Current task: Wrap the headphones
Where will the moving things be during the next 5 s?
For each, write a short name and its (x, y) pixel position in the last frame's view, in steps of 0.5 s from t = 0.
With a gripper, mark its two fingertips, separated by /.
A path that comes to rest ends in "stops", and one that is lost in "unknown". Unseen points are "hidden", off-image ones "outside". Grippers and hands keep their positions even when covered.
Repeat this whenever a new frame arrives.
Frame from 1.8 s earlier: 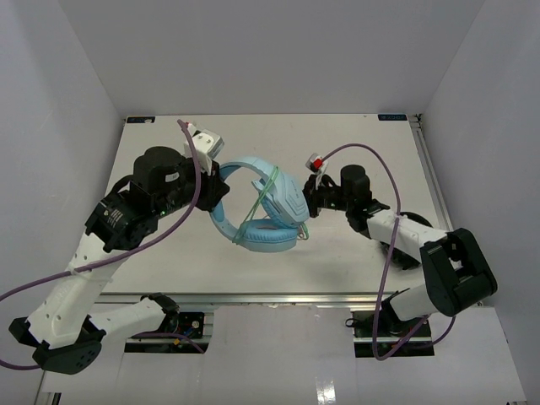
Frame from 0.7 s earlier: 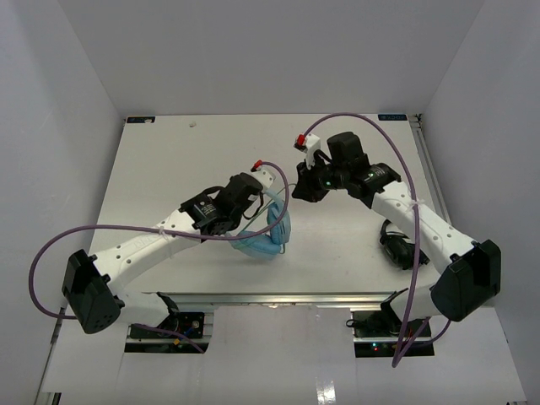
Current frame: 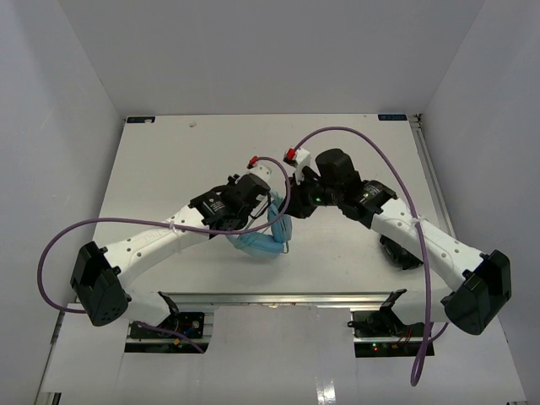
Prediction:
light blue headphones with green cable: (259, 223) (258, 223) (259, 222) (262, 219) (263, 214) (263, 211) (262, 210) (257, 207) (253, 204) stops
robot's left gripper: (223, 197)/(225, 199) (219, 206)/(222, 207) (219, 209)/(222, 210) (220, 211)/(223, 212) (225, 211)/(228, 212) (224, 208)/(227, 208) (222, 207)/(226, 207) (217, 206)/(221, 206) (215, 204)/(218, 203) (210, 203)/(215, 203) (210, 202)/(215, 202)
robot's right gripper: (279, 210)/(280, 209) (272, 207)/(273, 206) (260, 206)/(262, 206) (253, 207)/(254, 206) (253, 202)/(254, 202) (260, 199)/(262, 199) (259, 199)/(261, 198) (245, 195)/(247, 195) (237, 188)/(239, 188) (243, 190)/(244, 190) (242, 192)/(247, 192)

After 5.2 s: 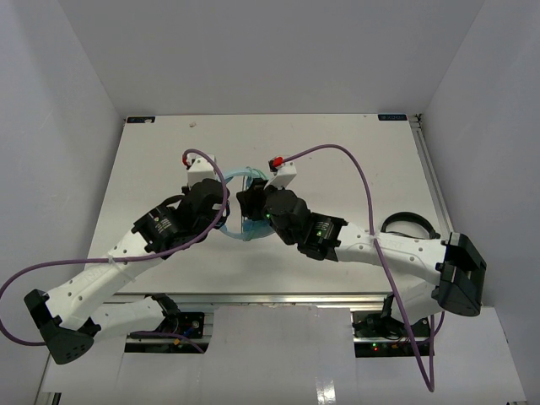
light blue headphones with green cable: (251, 204) (250, 201) (249, 197) (249, 193) (250, 187) (251, 184) (251, 184) (252, 185) (252, 186) (254, 188) (258, 189)
robot's left gripper: (210, 202)/(215, 202) (208, 197)/(213, 197) (206, 195)/(211, 195) (205, 193)/(210, 192) (206, 188)/(210, 187) (206, 185)/(209, 185) (206, 185)/(210, 184) (208, 187)/(212, 186) (209, 187)/(213, 186) (209, 188)/(213, 188) (216, 190)/(219, 189)
robot's right gripper: (239, 193)/(248, 193) (236, 195)/(248, 193) (236, 199)/(251, 195) (240, 204)/(253, 198) (249, 212)/(256, 208) (267, 205)/(271, 202) (264, 164)/(281, 155) (256, 160)/(274, 153) (255, 160)/(266, 155) (259, 163)/(263, 161) (264, 172)/(268, 170)

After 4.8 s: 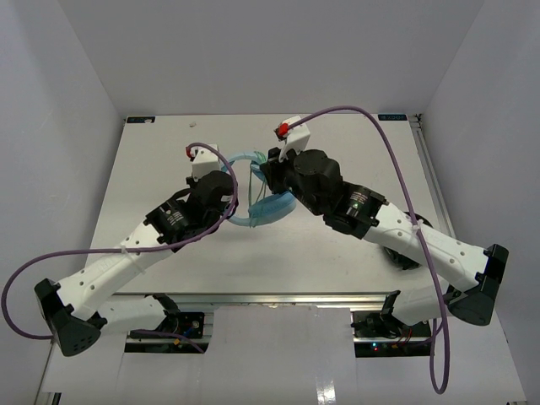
light blue headphones with green cable: (257, 189) (258, 190) (255, 192) (253, 198) (252, 203) (251, 202) (253, 209) (252, 213) stops
robot's left gripper: (213, 188)/(217, 188) (215, 189)/(219, 189) (217, 191)/(220, 191) (221, 201)/(224, 201) (222, 210)/(225, 209) (223, 209)/(234, 206) (218, 206)/(236, 202) (209, 200)/(228, 195) (219, 188)/(234, 186) (219, 186)/(235, 183) (215, 180)/(232, 177)
robot's right gripper: (261, 166)/(265, 164) (265, 174)/(269, 173) (263, 177)/(266, 176) (261, 182)/(265, 181) (255, 185)/(258, 184) (254, 182)/(257, 181) (250, 187)/(253, 186) (245, 194)/(248, 192) (248, 194)/(251, 193) (248, 199)/(253, 197) (245, 204)/(254, 199)

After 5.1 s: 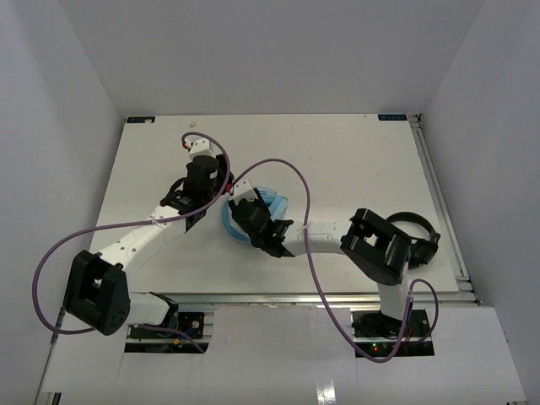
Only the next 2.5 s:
robot's left gripper: (215, 180)/(232, 176) (210, 179)/(228, 174) (213, 179)/(231, 175) (223, 202)/(239, 201) (219, 216)/(231, 215) (226, 211)/(247, 212)
robot's right gripper: (244, 206)/(255, 200) (243, 202)/(258, 195) (253, 197)/(270, 189) (270, 209)/(286, 200) (280, 221)/(296, 212) (278, 225)/(303, 211)

